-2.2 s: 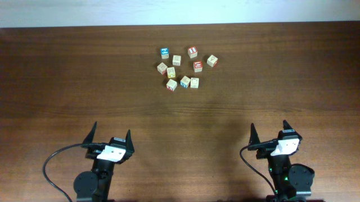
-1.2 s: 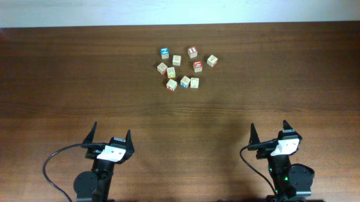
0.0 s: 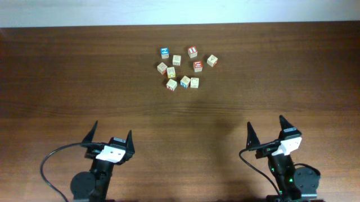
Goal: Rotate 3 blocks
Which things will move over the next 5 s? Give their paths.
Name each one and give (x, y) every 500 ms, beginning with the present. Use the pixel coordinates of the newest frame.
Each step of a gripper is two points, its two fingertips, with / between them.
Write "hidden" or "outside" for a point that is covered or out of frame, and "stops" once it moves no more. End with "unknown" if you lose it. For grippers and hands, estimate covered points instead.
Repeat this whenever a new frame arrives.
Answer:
wooden block with green N: (195, 83) (195, 83) (195, 83) hidden hidden (199, 92) (204, 110) stops
robot's left gripper: (98, 122)/(128, 131) (92, 95)/(125, 109) (110, 64)/(136, 78) (111, 68)/(137, 79) (102, 77)/(130, 80) stops
robot's right gripper: (250, 123)/(279, 116) (243, 79)/(269, 71) (208, 58)/(230, 52) (190, 70)/(209, 70) (190, 83)/(204, 81) (196, 93)/(201, 92) (199, 106)/(209, 105) (185, 72)/(197, 72) (180, 64)/(192, 66) (168, 71)/(180, 71) (178, 77)/(189, 78)

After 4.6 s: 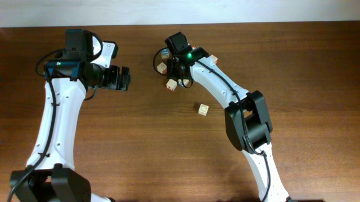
wooden block with blue side: (183, 81) (184, 82) (192, 104) (196, 109) (197, 108) (197, 108) (199, 109) stops
wooden block with red side: (172, 85) (172, 85) (172, 85) (172, 85) (171, 86) (179, 102) (184, 110) (188, 114) (189, 115) (190, 115) (192, 113)
robot's left gripper: (102, 77)/(129, 80) (102, 77)/(129, 80) (102, 77)/(129, 80) (102, 77)/(129, 80) (102, 77)/(129, 80) (102, 77)/(129, 80) (102, 77)/(129, 80) (121, 83)/(140, 83) (180, 108)/(191, 108) (183, 117)/(184, 117) (190, 110)/(190, 111)
robot's right gripper: (169, 72)/(181, 72) (179, 78)/(189, 79) (189, 107)/(196, 107) (189, 96)/(204, 96) (165, 75)/(179, 77) (174, 92)/(180, 93) (185, 101)/(195, 101) (248, 83)/(265, 84) (235, 87)/(249, 90) stops

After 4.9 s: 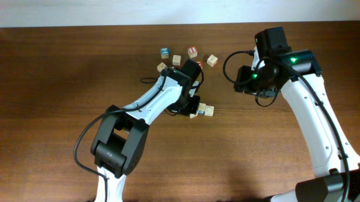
wooden block with green N: (209, 111) (210, 111) (210, 111) (210, 113) (203, 114) (193, 113) hidden hidden (192, 112) stops
wooden block with blue side: (201, 109) (201, 109) (202, 109) (202, 112) (194, 113) (185, 113) hidden hidden (183, 113) stops
wooden block with red side: (192, 113) (193, 113) (193, 112) (193, 112) (185, 112) (176, 113) stops
robot's left gripper: (189, 113)/(189, 113) (148, 75)/(150, 74) (134, 77)/(137, 77) (134, 77)/(137, 77) (134, 79)/(136, 78) (126, 79)/(129, 78) (118, 78)/(122, 77) (118, 78)/(122, 77) (150, 105)/(150, 105) (166, 104)/(166, 104) (172, 110)/(172, 110)
robot's right gripper: (235, 86)/(249, 89) (209, 81)/(221, 83) (200, 102)/(208, 103) (203, 106)/(211, 106) (214, 115)/(223, 116) (193, 106)/(201, 107) (182, 120)/(190, 120) (182, 119)/(190, 119) (203, 101)/(210, 103) (207, 106)/(207, 106) (204, 109)/(204, 109)

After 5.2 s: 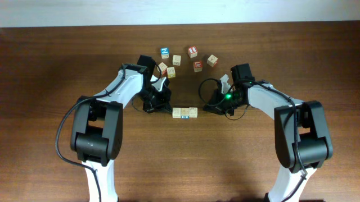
wooden block with green N: (193, 112) (193, 112) (193, 112) (193, 112) (189, 110) (182, 108) (177, 108) stops
wooden block with blue side: (185, 113) (184, 113) (184, 113) (185, 113) (182, 112) (178, 111) (175, 112) stops
robot's left gripper: (172, 111)/(172, 111) (172, 112)/(172, 112) (172, 112)/(172, 112) (172, 112)/(172, 112) (171, 112)/(171, 112) (166, 111)/(166, 111) (162, 109)/(162, 109) (117, 55)/(130, 55) (103, 56)/(135, 57) stops
robot's right gripper: (204, 109)/(204, 109) (198, 112)/(198, 112) (201, 111)/(201, 111) (198, 113)/(198, 113) (194, 108)/(194, 108) (182, 108)/(182, 108) (175, 107)/(176, 107) (222, 61)/(243, 58) (308, 112)/(357, 99) (279, 81)/(315, 82) (256, 123)/(284, 123)

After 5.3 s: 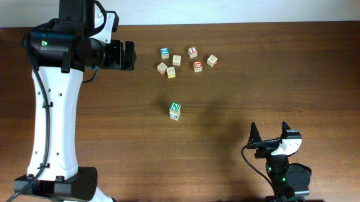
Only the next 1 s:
robot's left gripper: (102, 57)/(135, 57) (79, 61)/(116, 67) (83, 128)/(115, 128)

